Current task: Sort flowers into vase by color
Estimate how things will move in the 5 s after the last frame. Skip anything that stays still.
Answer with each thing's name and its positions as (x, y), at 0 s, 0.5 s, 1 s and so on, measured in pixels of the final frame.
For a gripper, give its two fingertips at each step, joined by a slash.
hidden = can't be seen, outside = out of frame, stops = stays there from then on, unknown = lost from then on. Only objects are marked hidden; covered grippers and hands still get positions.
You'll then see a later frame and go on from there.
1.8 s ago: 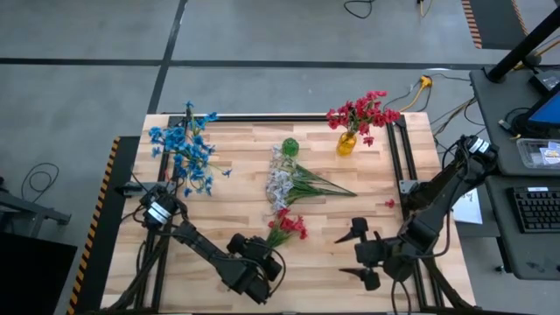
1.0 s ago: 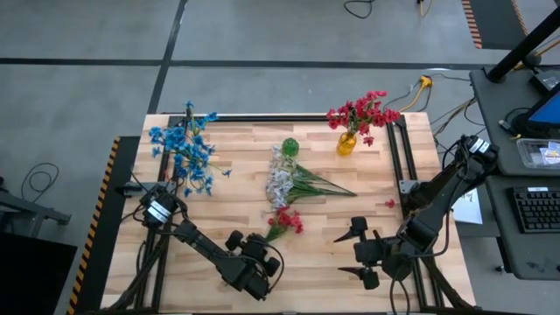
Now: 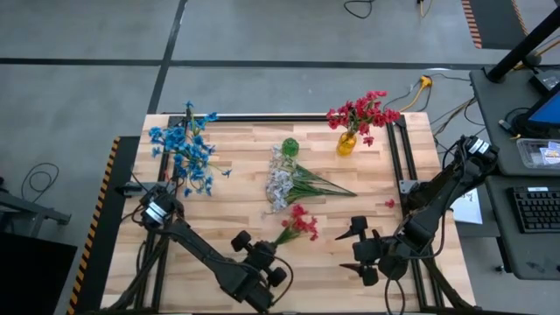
red flower bunch: (291, 230) (312, 249) (309, 246) (333, 271) (317, 255) (315, 255) (314, 254) (317, 249) (319, 245) (318, 239) (316, 234)
robot's left gripper: (272, 244)/(272, 244) (286, 254)/(286, 254) (284, 249)/(284, 249) (310, 266)/(310, 266) (297, 254)/(297, 254) (295, 253)/(295, 253) (296, 253)/(296, 253) (299, 252)/(299, 252) (300, 244)/(300, 244) (300, 244)/(300, 244) (297, 238)/(300, 250)
robot's right gripper: (340, 264)/(336, 240) (342, 263)/(338, 240) (335, 262)/(331, 239) (345, 256)/(341, 233) (345, 255)/(341, 232) (344, 255)/(341, 233) (336, 263)/(333, 239) (317, 263)/(315, 238) (302, 261)/(300, 236) (294, 246)/(294, 233) (296, 240)/(296, 239)

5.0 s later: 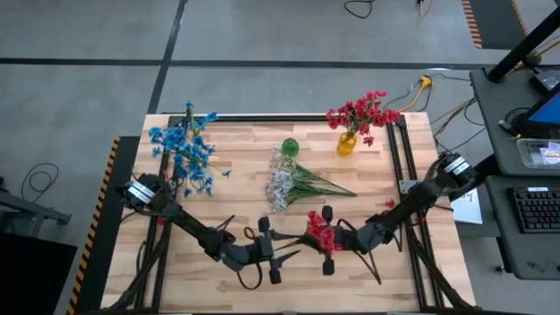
red flower bunch: (316, 234) (323, 224) (321, 226) (323, 225) (325, 224) (334, 208) (343, 195) (346, 192) (346, 192) (347, 197) (352, 210)
robot's left gripper: (297, 238)/(300, 250) (288, 245)/(291, 259) (288, 246)/(291, 259) (288, 244)/(292, 257) (288, 244)/(292, 257) (289, 250)/(292, 264) (295, 254)/(299, 265) (299, 245)/(307, 257) (304, 247)/(312, 261) (294, 249)/(301, 264) (278, 267)/(280, 279)
robot's right gripper: (296, 240)/(296, 239) (309, 227)/(309, 226) (309, 229)/(309, 228) (309, 230)/(309, 229) (309, 230)/(309, 229) (326, 215)/(327, 214) (342, 201)/(343, 200) (341, 201)/(341, 200) (341, 201)/(342, 201) (343, 205)/(343, 204) (346, 214)/(347, 213)

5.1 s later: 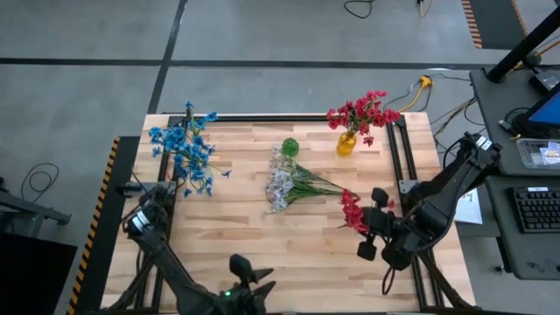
red flower bunch: (353, 214) (354, 213) (355, 211) (359, 191) (362, 154) (365, 116) (368, 106) (365, 107) (362, 109) (360, 111) (358, 112)
robot's left gripper: (274, 269)/(276, 280) (271, 295)/(271, 297) (275, 282)/(275, 282) (250, 260)/(250, 260) (239, 250)/(239, 250) (240, 242)/(240, 242) stops
robot's right gripper: (346, 217)/(346, 217) (345, 218)/(345, 217) (345, 213)/(345, 213) (345, 191)/(345, 190) (360, 141)/(361, 141) (359, 118)/(359, 118) (360, 114)/(361, 114) (360, 114)/(361, 114) (354, 119)/(354, 118) stops

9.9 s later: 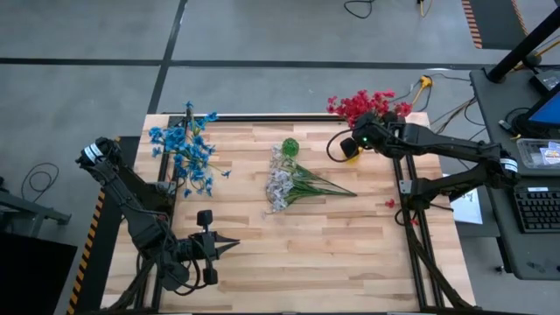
red flower bunch: (358, 116) (357, 116) (357, 116) (357, 116) (358, 116) (362, 117) (366, 119) (369, 120) (363, 115) stops
robot's right gripper: (357, 129)/(357, 128) (355, 130)/(356, 130) (355, 131)/(356, 131) (355, 131)/(356, 131) (354, 133)/(360, 129) (356, 136)/(367, 130) (359, 146)/(369, 140) (363, 149)/(373, 142) (358, 146)/(369, 139) (358, 137)/(368, 129) (360, 133)/(367, 125)

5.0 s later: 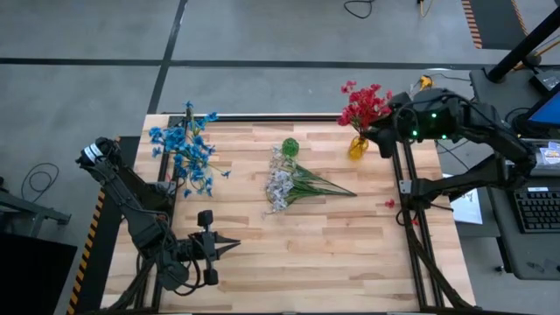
bluish-white flower bunch: (299, 189) (299, 189) (299, 189) (299, 189) (299, 189) (299, 189) (300, 189) (301, 188) (303, 180) (304, 161) (300, 139)
small-blossomed white flower bunch: (299, 174) (299, 174) (299, 174) (299, 174) (299, 174) (299, 175) (300, 185) (301, 196) stops
robot's left gripper: (240, 242)/(240, 242) (248, 248)/(248, 248) (263, 271)/(263, 271) (268, 275)/(268, 275) (264, 252)/(264, 252) (262, 244)/(262, 244) stops
robot's right gripper: (360, 133)/(367, 125) (359, 195)/(360, 183) (341, 227)/(341, 211) (317, 225)/(316, 210) (308, 208)/(310, 193) (307, 200)/(309, 188) (307, 194)/(308, 194) (309, 197)/(309, 197) (311, 185)/(311, 185) (311, 171)/(311, 170) (295, 150)/(295, 150)

